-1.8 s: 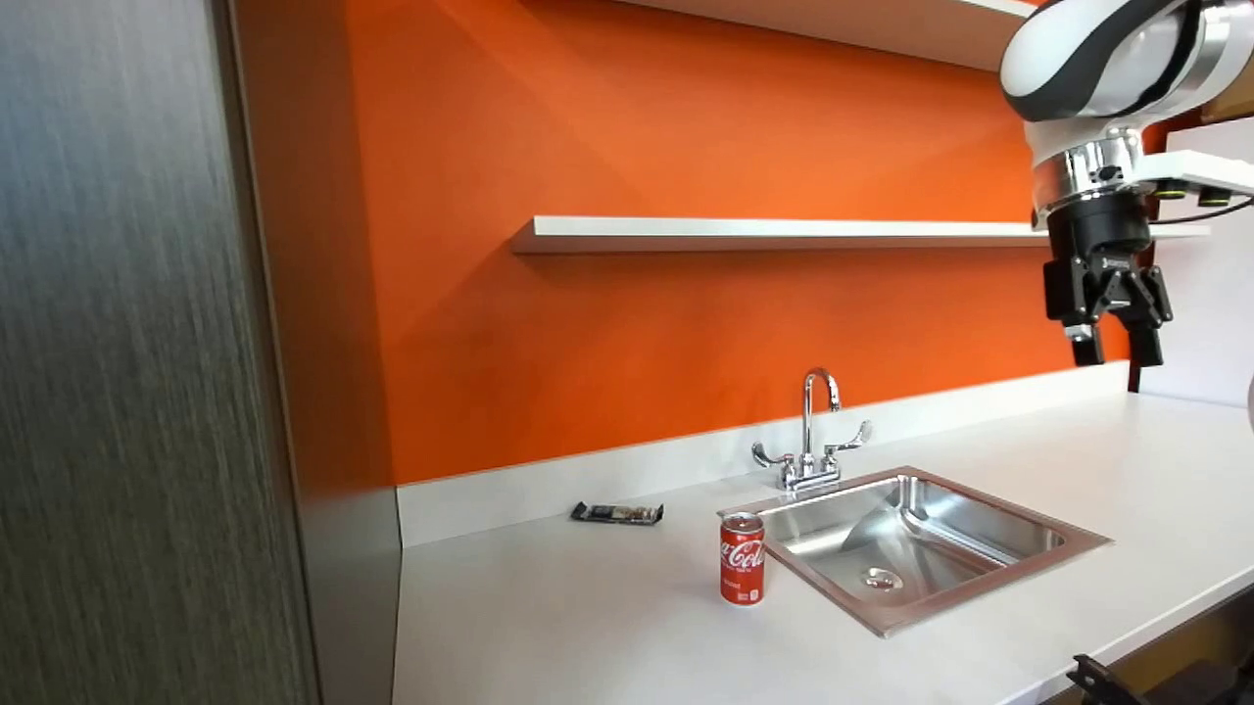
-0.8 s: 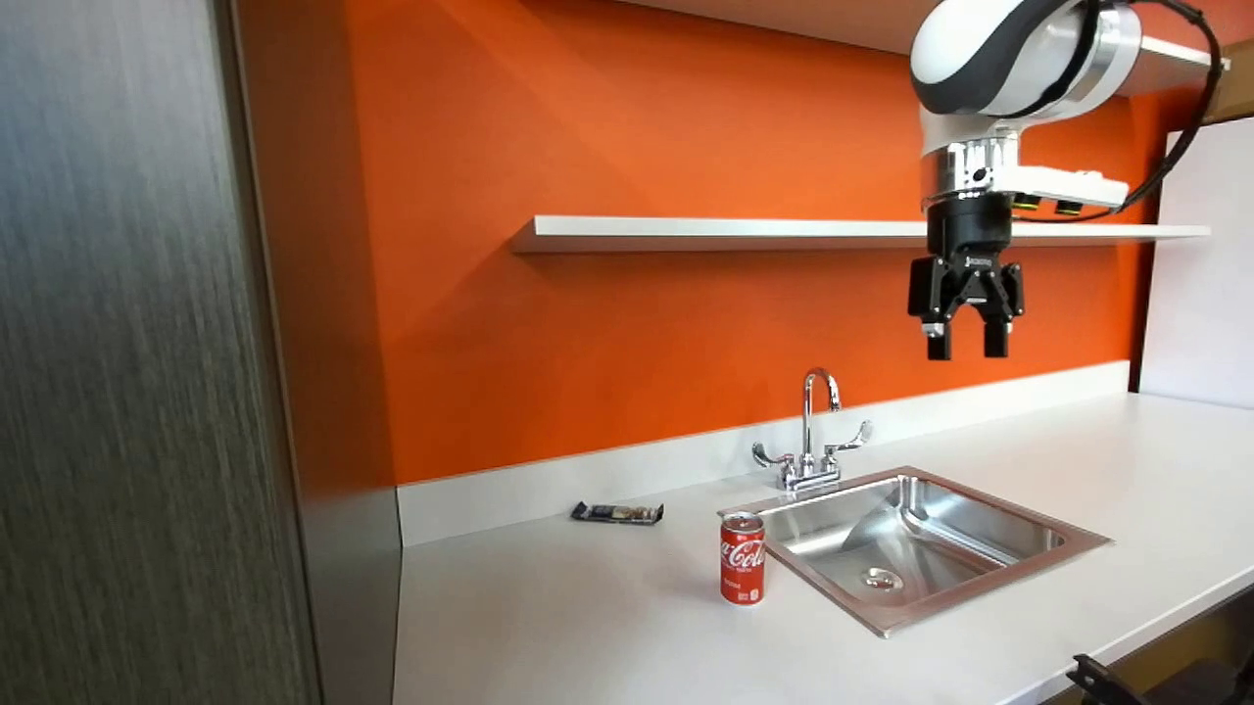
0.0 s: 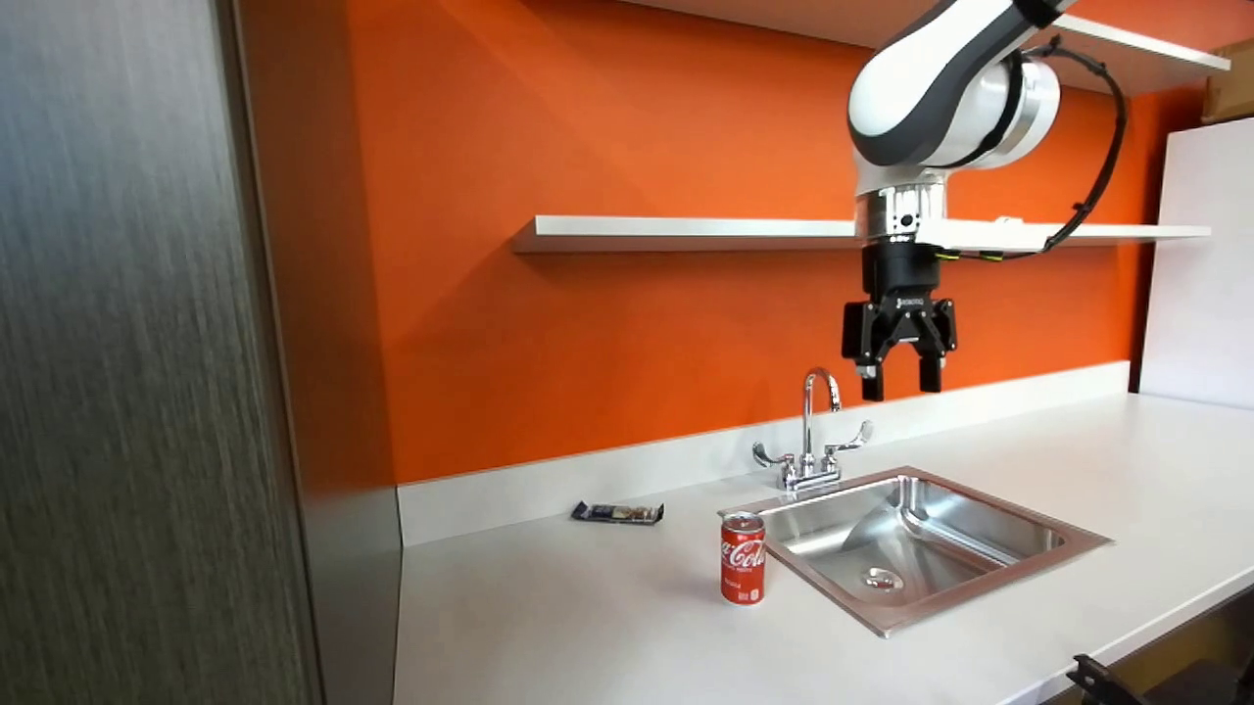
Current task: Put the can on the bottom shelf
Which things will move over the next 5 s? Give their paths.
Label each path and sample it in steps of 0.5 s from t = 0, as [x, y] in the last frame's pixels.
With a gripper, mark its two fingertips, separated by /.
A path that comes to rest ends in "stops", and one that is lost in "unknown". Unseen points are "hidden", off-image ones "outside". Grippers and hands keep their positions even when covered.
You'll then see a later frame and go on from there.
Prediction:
gripper: [927, 392]/[879, 401] [898, 424]/[848, 435] [876, 462]/[826, 479] [857, 504]/[807, 523] [841, 543]/[792, 565] [823, 557]/[774, 580] [815, 560]/[765, 581] [805, 557]/[752, 575] [787, 549]/[735, 565] [778, 545]/[725, 558] [775, 542]/[721, 552]

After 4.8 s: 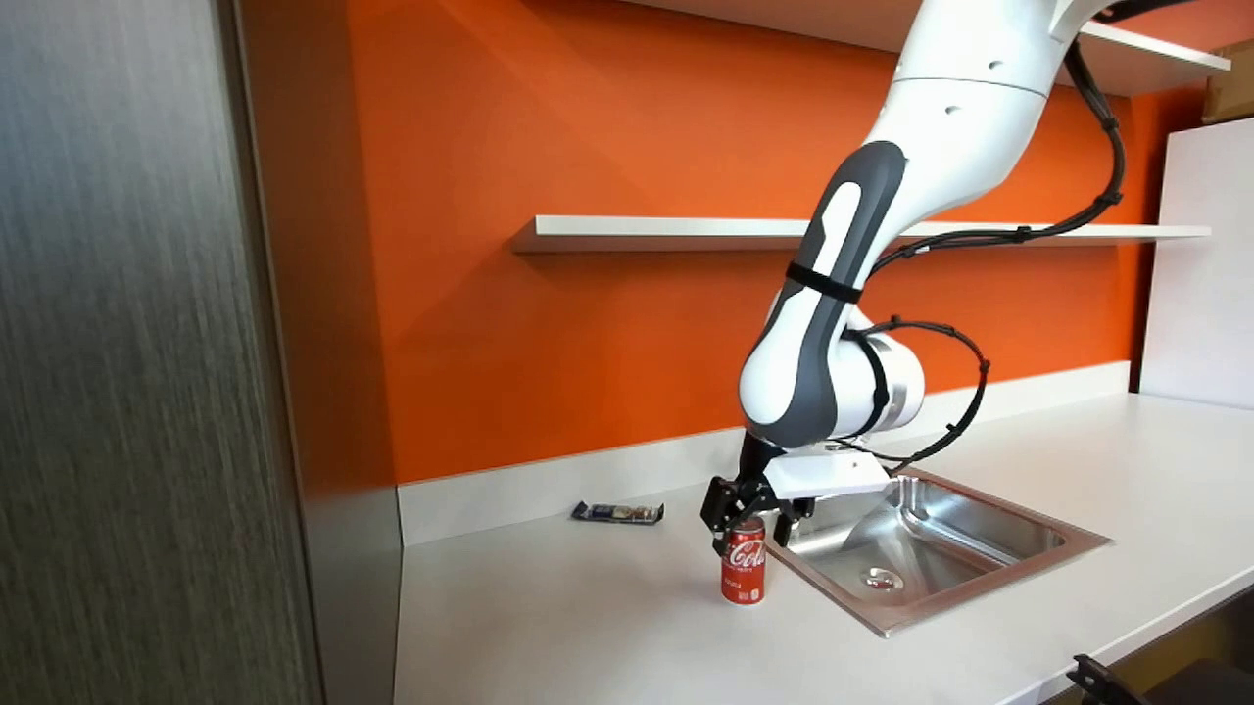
red Coca-Cola can: [743, 558] [742, 558] [740, 558] [745, 553] [776, 529] [805, 506] [813, 450] [809, 360] [796, 265] [770, 184] [733, 138]
gripper: [775, 543]/[721, 554] [774, 542]/[719, 551] [757, 547]/[720, 553] [759, 544]/[722, 550] [790, 517]/[752, 522] [825, 493]/[789, 502] [831, 438]/[793, 447] [830, 346]/[791, 352] [819, 252]/[778, 253] [793, 171]/[752, 168] [756, 124]/[715, 116]

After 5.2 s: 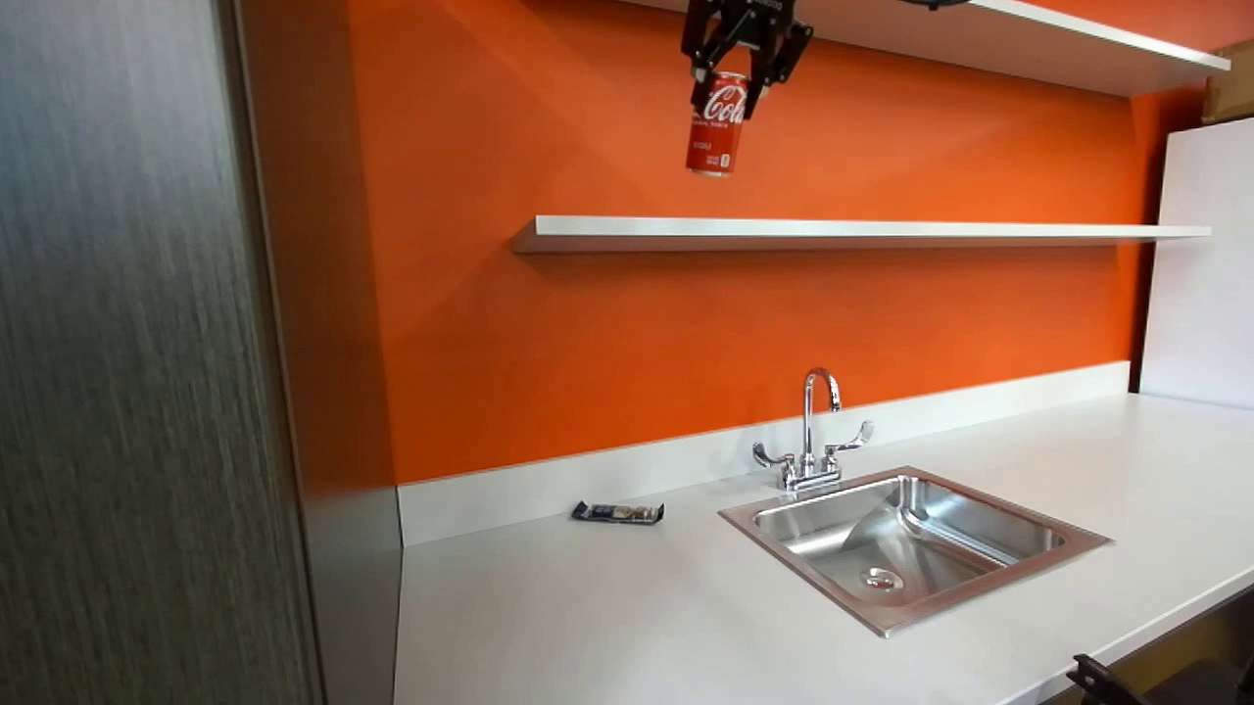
red Coca-Cola can: [717, 123] [687, 120] [672, 132] [672, 154] [667, 167] [662, 173] [657, 181] [652, 185] stops
gripper: [741, 116]/[701, 108] [709, 114]/[669, 104] [695, 125]/[656, 116] [693, 145]/[655, 140] [687, 159]/[650, 156] [681, 163]/[645, 161] [677, 175]/[641, 175] [670, 175]/[634, 176] [673, 173]/[620, 173] [677, 169]/[624, 169] [705, 168]/[650, 168]

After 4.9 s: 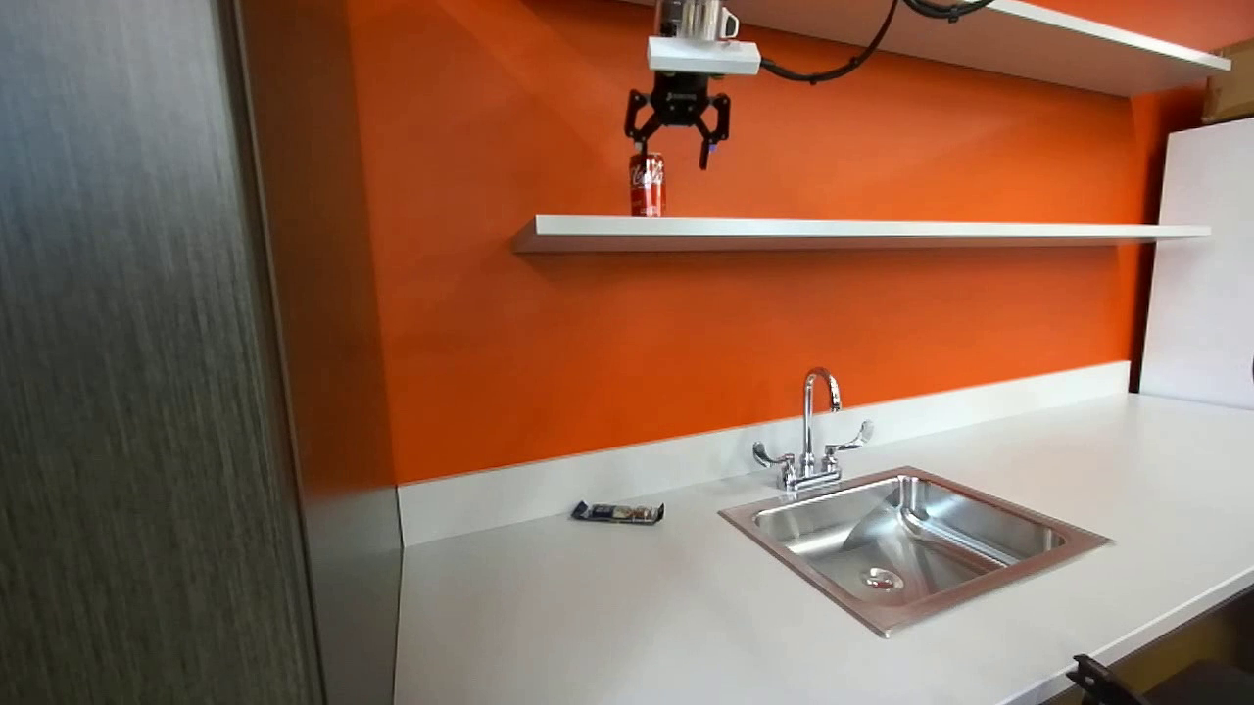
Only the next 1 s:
gripper: [700, 168]/[646, 168] [733, 163]/[676, 165] [789, 178]/[731, 186]

